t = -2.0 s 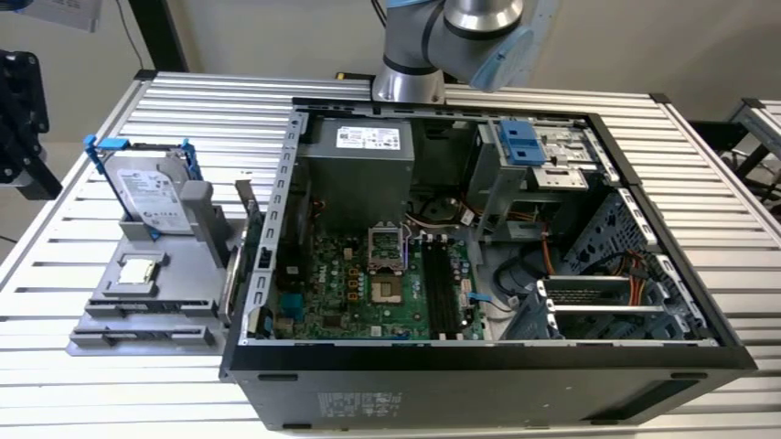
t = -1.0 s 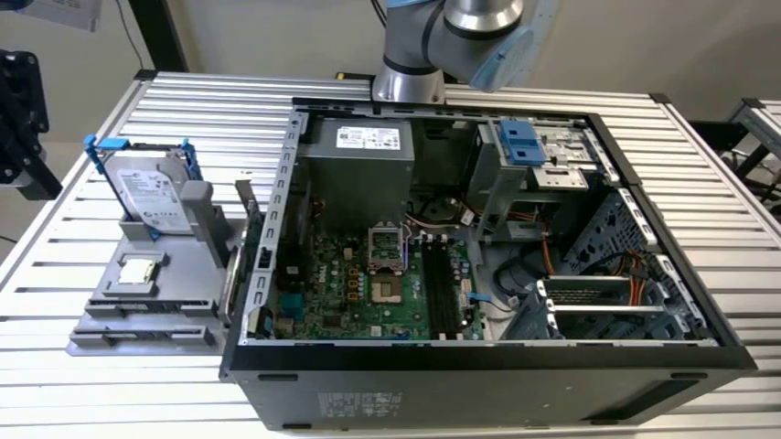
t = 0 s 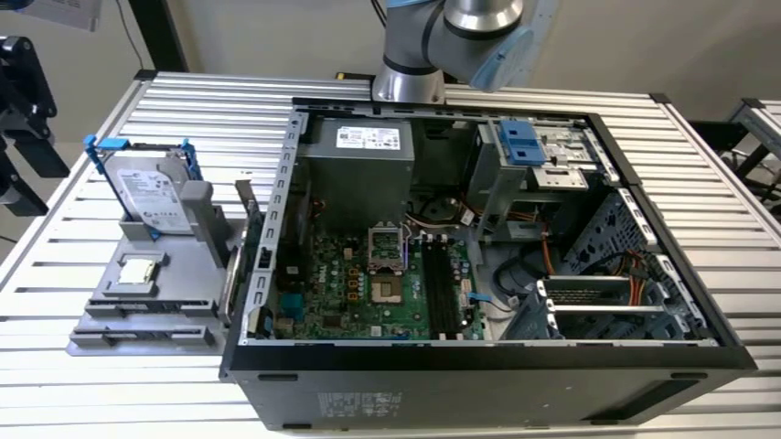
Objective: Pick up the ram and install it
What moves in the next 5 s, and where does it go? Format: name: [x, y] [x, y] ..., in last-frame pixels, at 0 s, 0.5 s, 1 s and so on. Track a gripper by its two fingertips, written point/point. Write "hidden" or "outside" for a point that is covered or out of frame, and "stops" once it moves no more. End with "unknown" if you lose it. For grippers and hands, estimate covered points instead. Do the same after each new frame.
gripper: [57, 146]/[11, 225] [58, 147]/[12, 225] [61, 151]/[15, 229] [64, 155]/[19, 233] [67, 159]/[23, 237] [69, 163]/[26, 241] [71, 167]/[28, 246] [72, 172]/[30, 251] [74, 176]/[32, 255] [76, 180]/[34, 259] [77, 184]/[36, 263]

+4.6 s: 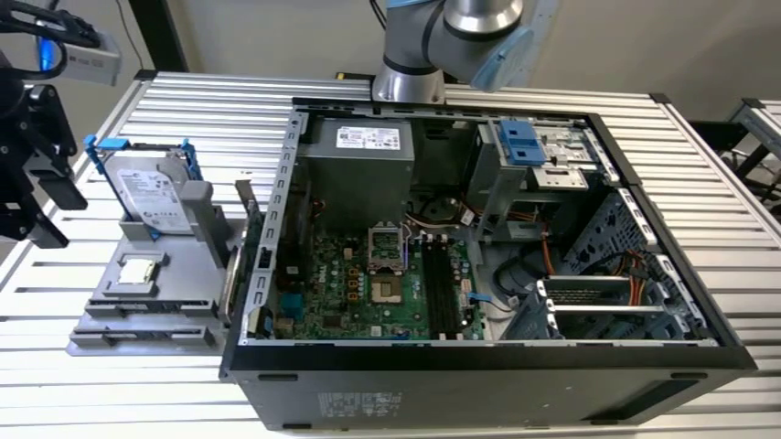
gripper: [76, 181]/[34, 260] [77, 185]/[36, 264] [79, 189]/[39, 268] [80, 193]/[40, 273] [83, 197]/[43, 277] [86, 201]/[46, 281] [88, 206]/[48, 285] [89, 210]/[51, 290] [92, 214]/[54, 294] [94, 218]/[57, 297] [97, 222]/[61, 301]

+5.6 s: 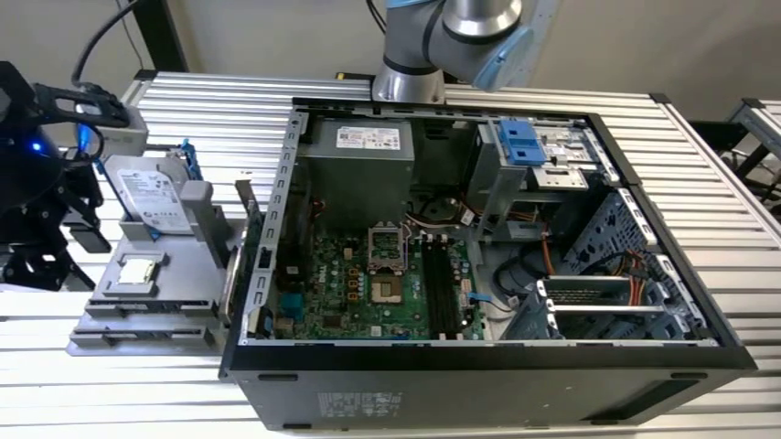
gripper: [100, 227]/[65, 305] [103, 230]/[68, 308] [105, 233]/[71, 311] [106, 236]/[73, 313] [108, 239]/[76, 316] [111, 242]/[79, 319] [113, 246]/[82, 322] [116, 249]/[85, 325] [119, 253]/[88, 328] [121, 256]/[90, 331] [123, 261]/[91, 336]

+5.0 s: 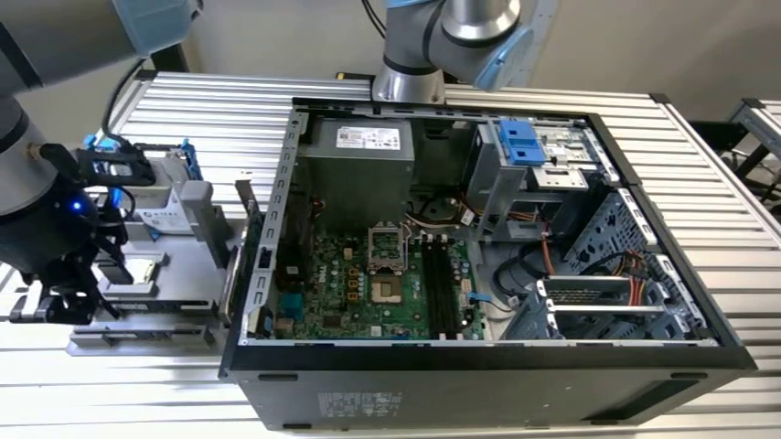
gripper: [123, 261]/[91, 336] [124, 267]/[92, 342] [123, 274]/[92, 351] [124, 281]/[93, 358] [127, 284]/[96, 361] [130, 288]/[99, 364] [132, 291]/[102, 366] [134, 294]/[105, 368] stops

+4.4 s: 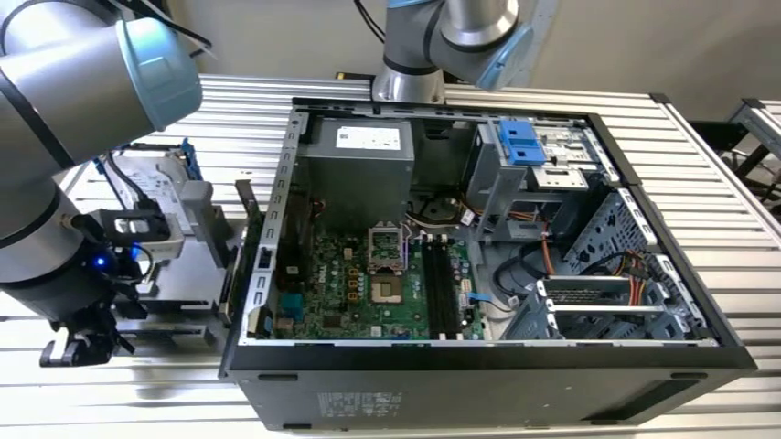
gripper: [136, 297]/[108, 371] [137, 298]/[109, 371] [136, 296]/[107, 370] [136, 296]/[107, 370] [136, 296]/[107, 370] [135, 296]/[107, 370] [127, 336]/[127, 336] stops

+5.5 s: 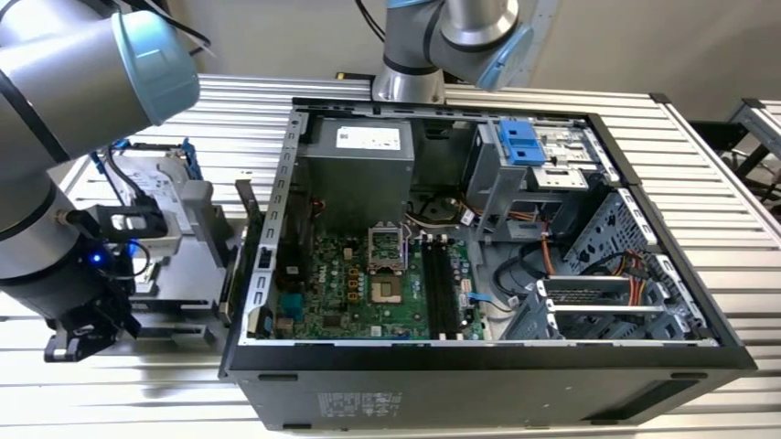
black RAM stick: [143, 333] [141, 331] [139, 329] [137, 327] [135, 325] [132, 322] [129, 318] [126, 315] [123, 312] [120, 308] [118, 305]
gripper: [125, 335]/[125, 335] [123, 332]/[123, 332] [121, 329]/[121, 329] [119, 327]/[119, 327] [116, 325]/[116, 325] [114, 322]/[114, 322] [111, 319]/[111, 319] [108, 316]/[108, 316] [105, 313]/[105, 313] [102, 310]/[102, 310] [100, 307]/[100, 307]

